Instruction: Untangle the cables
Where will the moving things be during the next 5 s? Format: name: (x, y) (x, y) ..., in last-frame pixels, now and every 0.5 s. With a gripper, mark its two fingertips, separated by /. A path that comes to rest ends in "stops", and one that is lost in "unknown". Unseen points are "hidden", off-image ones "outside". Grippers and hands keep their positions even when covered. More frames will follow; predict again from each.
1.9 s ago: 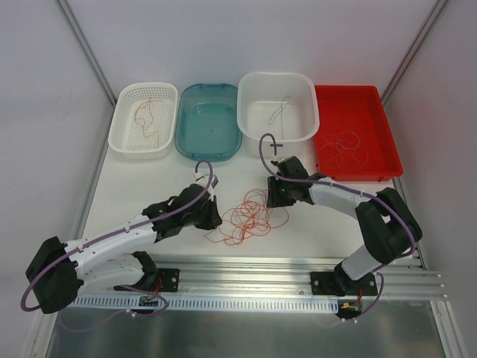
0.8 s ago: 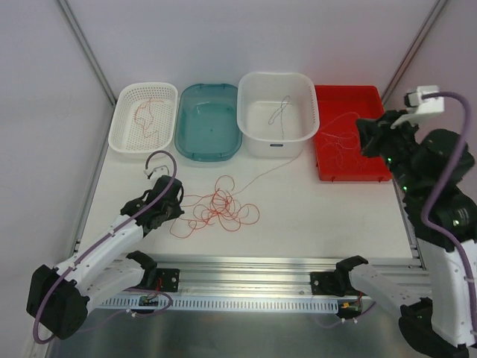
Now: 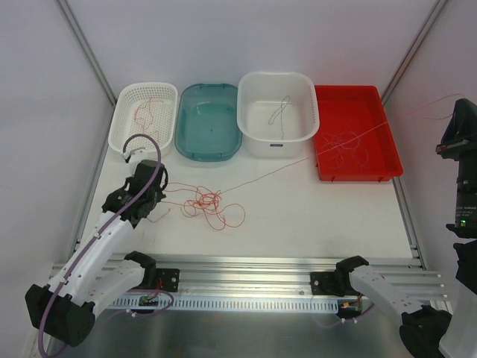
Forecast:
thin pink cable: (334, 148) (303, 161) (255, 193) (264, 195) stops
orange cable: (200, 203) (198, 205) (201, 211) stops
orange cable: (204, 207) (202, 207) (201, 214) (198, 217) stops
short red-orange cable: (205, 203) (201, 206) (199, 212) stops
robot's left gripper: (152, 191)/(152, 191) (154, 188)/(156, 187) (170, 188)/(178, 188) (179, 196)/(197, 196) (189, 209)/(203, 205) (192, 211)/(205, 207) (194, 212)/(207, 208) stops
robot's right gripper: (465, 98)/(465, 98) (415, 101)/(415, 101) (307, 195)/(321, 194) (261, 198)/(275, 190) (232, 194)/(245, 191) (223, 189)/(237, 193) (216, 192)/(230, 197) (223, 196)/(228, 198) (223, 189)/(235, 193) (222, 191)/(233, 195) (225, 197)/(225, 197)

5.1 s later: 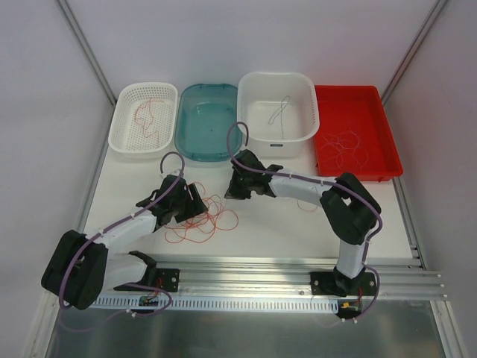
thin pink cable: (265, 195) (252, 191) (273, 167) (296, 150) (376, 132) (353, 131) (346, 134) stops
orange cable: (201, 214) (200, 216) (200, 216) (200, 216) (200, 216) (200, 216) (200, 216) (200, 216) (200, 216) (234, 174) (239, 165)
orange cable: (198, 219) (198, 219) (198, 219) (198, 219) (198, 219) (198, 219) (198, 219) (198, 219) (198, 219) (236, 197) (248, 189)
short red-orange cable: (198, 216) (198, 217) (198, 217) (198, 217) (198, 217) (198, 217) (198, 217) (198, 217) (198, 217) (240, 199) (254, 189)
robot's left gripper: (194, 214)/(207, 209) (195, 212)/(208, 206) (195, 211)/(207, 205) (183, 202)/(203, 196) (170, 192)/(195, 188) (163, 190)/(190, 189) (170, 196)/(195, 195) (194, 198)/(219, 199) (216, 205)/(217, 205) (241, 153)/(242, 153) (235, 132)/(235, 132)
robot's right gripper: (226, 196)/(226, 196) (238, 170)/(238, 170) (278, 148)/(278, 148) (319, 117)/(319, 117) (405, 46)/(405, 46) (373, 94)/(376, 95) (344, 119)/(366, 128) (280, 181)/(300, 182) (258, 192)/(275, 192) (260, 189)/(277, 188) (269, 189)/(287, 186)

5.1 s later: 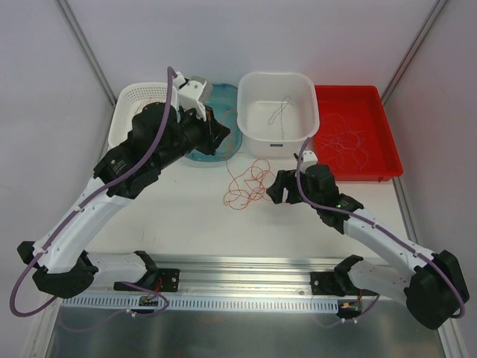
orange cable: (238, 165) (213, 169) (205, 172) (196, 176) (191, 181) (208, 197) (216, 203) (216, 202) (216, 201) (203, 190) (187, 170)
orange cable: (248, 188) (256, 190) (274, 192) (295, 195) (310, 195) (291, 199) (289, 200) (287, 205) (287, 206) (289, 203) (294, 207)
short red-orange cable: (256, 187) (263, 191) (281, 191) (301, 192) (318, 191) (297, 194) (294, 195) (291, 198) (291, 198) (295, 196) (299, 202)
robot's left gripper: (229, 129)/(230, 129) (185, 93)/(186, 93) (120, 83)/(122, 83) (95, 85)/(97, 85) (85, 94)/(88, 94) (153, 162)/(162, 162) (198, 188)/(218, 198) (210, 190)/(222, 200) (216, 197)/(217, 197) (181, 171)/(182, 171) (144, 144)/(145, 144)
robot's right gripper: (267, 190)/(286, 187) (255, 182)/(271, 180) (267, 189)/(269, 189) (312, 195)/(312, 195) (337, 186)/(337, 186) (305, 192)/(305, 192) (300, 193)/(300, 193) (299, 195)/(299, 195) (301, 196)/(301, 196) (311, 198)/(311, 198) (317, 204)/(317, 204)

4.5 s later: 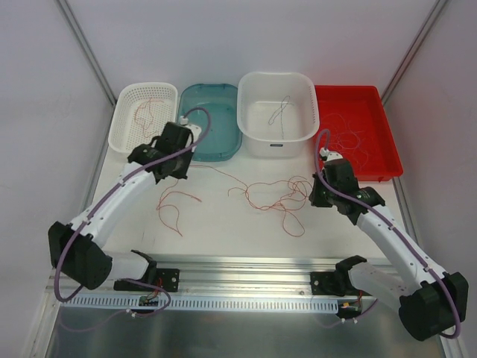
orange cable: (203, 190) (187, 170) (171, 149) (175, 150) (179, 156) (183, 161) (183, 161) (186, 153) (190, 139) (193, 125) (201, 124)
orange cable: (289, 203) (294, 207) (299, 211) stops
short red-orange cable: (295, 196) (299, 202) (302, 208) stops
robot's left gripper: (181, 171)/(182, 171) (144, 144)/(145, 144) (160, 99)/(161, 99) (184, 103)/(192, 102) (169, 127)/(194, 122) (165, 187)/(187, 179) (174, 184)/(191, 173) (189, 180)/(191, 179) (189, 171)/(189, 170) (181, 103)/(182, 103) (199, 67)/(200, 66)
robot's right gripper: (311, 198)/(311, 198) (317, 204)/(317, 204) (307, 203)/(318, 205) (302, 201)/(323, 204) (302, 204)/(323, 206) stops

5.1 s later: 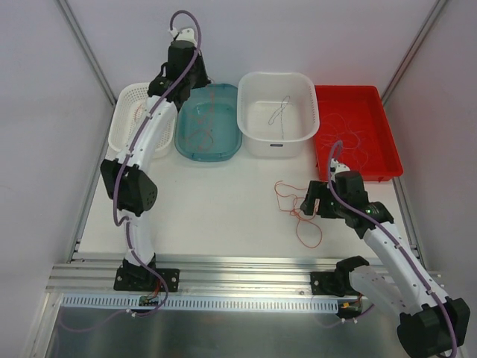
orange cable: (203, 127) (209, 139) stops
orange cable: (300, 211) (300, 211) (300, 211) (300, 211) (298, 211) (264, 201) (208, 183) (161, 169) (212, 187) (260, 204) (259, 204)
short red-orange cable: (303, 209) (303, 209) (303, 209) (303, 209) (302, 209) (266, 202) (205, 189) (153, 180) (225, 195) (292, 209) (291, 210)
robot's left gripper: (206, 75)/(207, 75) (196, 99)/(218, 97) (196, 119)/(223, 118) (244, 176)/(267, 177) (274, 191)/(278, 191) (264, 186)/(264, 186) (219, 154)/(219, 154) (167, 133)/(168, 133) (219, 143)/(220, 143) (232, 177)/(232, 177) (232, 175)/(232, 175)
robot's right gripper: (302, 207)/(322, 209) (303, 209)/(324, 211) (300, 209)/(320, 211) (304, 202)/(324, 206) (305, 202)/(325, 206) (300, 203)/(317, 207) (306, 207)/(313, 209) (310, 209)/(316, 211) (293, 193)/(307, 195) (279, 195)/(295, 196) (271, 202)/(287, 202)

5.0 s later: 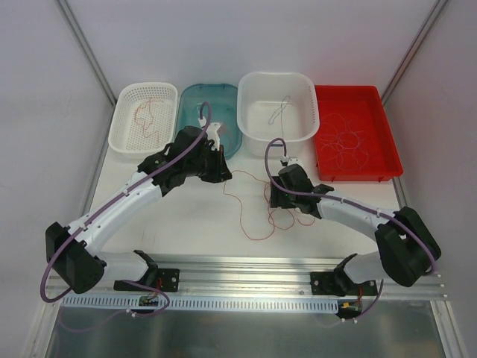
orange cable: (259, 204) (249, 199) (238, 190) (241, 199) (241, 203) (239, 202) (234, 197) (225, 187) (217, 178) (209, 189) (203, 193)
short red-orange cable: (291, 210) (296, 209) (300, 198) (303, 208) (304, 212) (303, 211) (309, 204) (320, 193) (332, 182) (335, 183) (335, 186)
robot's left gripper: (232, 175)/(232, 175) (204, 161)/(205, 161) (172, 163)/(173, 163) (181, 178)/(181, 178) (185, 182)/(185, 182) (186, 182)/(186, 182) (185, 182)/(186, 182) (184, 182)/(184, 182) (136, 171)/(137, 170) (106, 170)/(107, 170) (96, 168)/(97, 168)
robot's right gripper: (271, 201)/(286, 200) (287, 201)/(287, 201) (298, 189)/(298, 189) (301, 201)/(303, 201) (296, 204)/(305, 205) (299, 191)/(310, 193) (298, 208)/(308, 209) (302, 216)/(309, 216) (337, 192)/(337, 192) (363, 183)/(363, 183) (358, 188)/(358, 188)

